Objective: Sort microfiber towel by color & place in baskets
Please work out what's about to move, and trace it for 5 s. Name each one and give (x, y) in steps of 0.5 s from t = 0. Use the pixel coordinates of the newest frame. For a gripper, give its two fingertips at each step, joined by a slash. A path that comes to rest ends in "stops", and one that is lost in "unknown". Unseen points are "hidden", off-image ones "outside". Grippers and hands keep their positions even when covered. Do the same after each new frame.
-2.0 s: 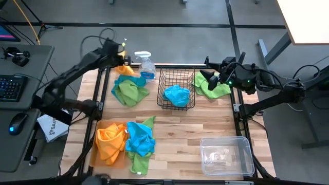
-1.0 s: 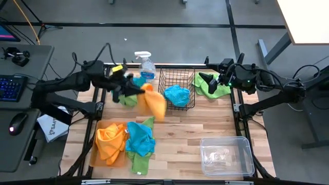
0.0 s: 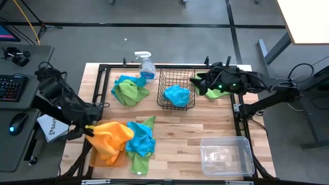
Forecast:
orange microfiber towel: (109, 136) (92, 141) (106, 144) (112, 145) stops
robot's left gripper: (93, 136)/(93, 136) (65, 145)/(65, 145) (100, 141)/(100, 141) (109, 138)/(109, 138) (100, 136)/(100, 136) (108, 136)/(108, 136) (110, 139)/(110, 141) (107, 135)/(107, 144) (109, 129)/(109, 138) (137, 98)/(137, 106) (140, 85)/(142, 90)
robot's right gripper: (190, 79)/(197, 75) (188, 81)/(195, 76) (188, 82)/(195, 75) (189, 82)/(196, 76) (190, 82)/(197, 75) (190, 81)/(197, 75) (190, 80)/(197, 75) (190, 80)/(197, 75) (190, 81)/(197, 75) (195, 76)/(203, 71) (199, 78)/(205, 70)

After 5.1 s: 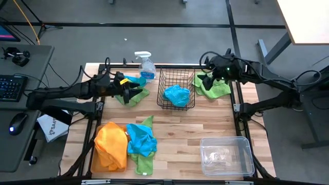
green microfiber towel: (212, 85) (212, 85) (212, 85) (212, 84) (214, 82) (212, 75) (209, 103) (219, 137) (224, 155) (224, 158) (223, 158)
robot's left gripper: (140, 85)/(142, 90) (132, 83)/(133, 90) (126, 80)/(126, 87) (128, 78)/(129, 84) (127, 75)/(128, 80) (127, 72)/(128, 79) (143, 73)/(140, 79) (156, 79)/(154, 83) stops
robot's right gripper: (198, 76)/(204, 68) (203, 77)/(211, 73) (206, 89)/(215, 91) (210, 85)/(218, 90) (219, 90)/(219, 90) (217, 69)/(217, 69) (211, 97)/(211, 97) (232, 141)/(232, 141) (229, 155)/(229, 155) (235, 161)/(235, 161) (228, 155)/(228, 155)

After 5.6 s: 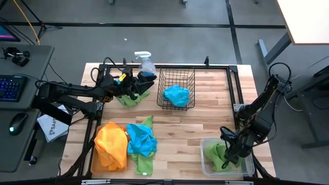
green microfiber towel: (131, 93) (131, 93) (131, 93) (131, 93) (131, 93) (130, 93) (131, 96) (132, 98) (132, 100) (130, 104) (126, 110)
clear spray bottle: (147, 68) (147, 68) (147, 68) (147, 68) (146, 68) (145, 68) (145, 72) (145, 76) (147, 77) stops
robot's left gripper: (157, 77)/(154, 82) (157, 81)/(156, 86) (130, 87)/(136, 93) (120, 86)/(128, 89) (121, 85)/(128, 89) (125, 84)/(125, 84) (122, 86)/(122, 86) (130, 87)/(130, 87) (135, 95)/(135, 95) (131, 99)/(131, 99) (125, 106)/(125, 106)
robot's right gripper: (226, 158)/(229, 150) (212, 132)/(218, 124) (213, 101)/(222, 95) (215, 78)/(225, 74) (205, 71)/(213, 67) (203, 67)/(210, 64) (200, 64)/(207, 62) stops

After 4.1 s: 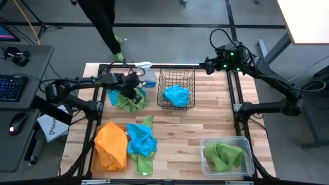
green microfiber towel: (132, 101) (130, 104) (125, 112) (141, 112) (158, 104) (170, 91) (172, 85) (185, 91) (210, 104) (218, 133) (218, 151)
robot's left gripper: (134, 96)/(134, 96) (131, 100)/(131, 100) (125, 107)/(125, 107) (134, 107)/(134, 107) (155, 96)/(155, 96) (166, 83)/(166, 83) (170, 79)/(170, 79) (167, 73)/(167, 74) (153, 72)/(156, 78) (151, 79)/(154, 83) (142, 75)/(143, 81)
robot's right gripper: (199, 65)/(206, 61) (199, 65)/(206, 61) (199, 65)/(206, 61) (198, 68)/(203, 64) (193, 84)/(190, 76) (179, 92)/(178, 79) (169, 89)/(170, 77) (176, 79)/(176, 79) (211, 93)/(211, 93) (215, 131)/(215, 131) (219, 153)/(219, 153)

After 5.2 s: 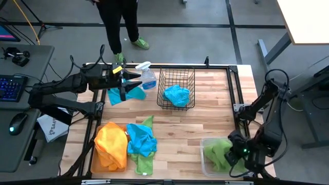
teal microfiber towel: (124, 92) (124, 92) (124, 92) (124, 92) (124, 92) (124, 92) (124, 92) (124, 92) (120, 96) (126, 108) (171, 86)
robot's left gripper: (141, 76)/(142, 82) (141, 75)/(142, 81) (141, 75)/(142, 81) (141, 75)/(142, 81) (141, 75)/(142, 81) (134, 78)/(138, 82) (123, 86)/(128, 88) (122, 89)/(127, 91) (122, 93)/(122, 93) (124, 104)/(124, 104) (165, 84)/(165, 84)
robot's right gripper: (228, 154)/(228, 154) (221, 158)/(221, 158) (220, 160)/(220, 160) (219, 159)/(225, 157) (224, 152)/(232, 149) (216, 108)/(223, 108) (218, 91)/(224, 91) (200, 86)/(205, 84) (201, 75)/(205, 71) (207, 65)/(210, 61) (204, 61)/(208, 57)

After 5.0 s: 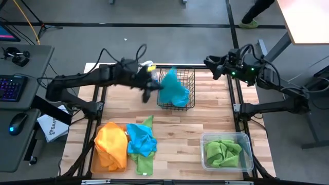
teal microfiber towel: (170, 86) (181, 79) (179, 90) (178, 92) stops
blue microfiber towel: (141, 140) (141, 140) (141, 140) (141, 140) (141, 140) (141, 140) (141, 140) (141, 140) (152, 111) (172, 77) (172, 82)
robot's left gripper: (162, 88)/(162, 88) (176, 80)/(176, 80) (177, 85)/(178, 86) (171, 81)/(173, 89) (126, 119)/(126, 127) (119, 127)/(118, 136) (137, 121)/(135, 129) (135, 126)/(135, 131) (143, 114)/(143, 114) (165, 59)/(165, 59) (178, 69)/(178, 69)
robot's right gripper: (204, 61)/(209, 57) (205, 59)/(210, 54) (205, 59)/(210, 54) (205, 59)/(210, 54) (205, 59)/(210, 54) (205, 59)/(210, 54) (197, 62)/(203, 58) (201, 63)/(206, 58) (204, 65)/(208, 59) (207, 55)/(212, 51) (207, 56)/(212, 51)

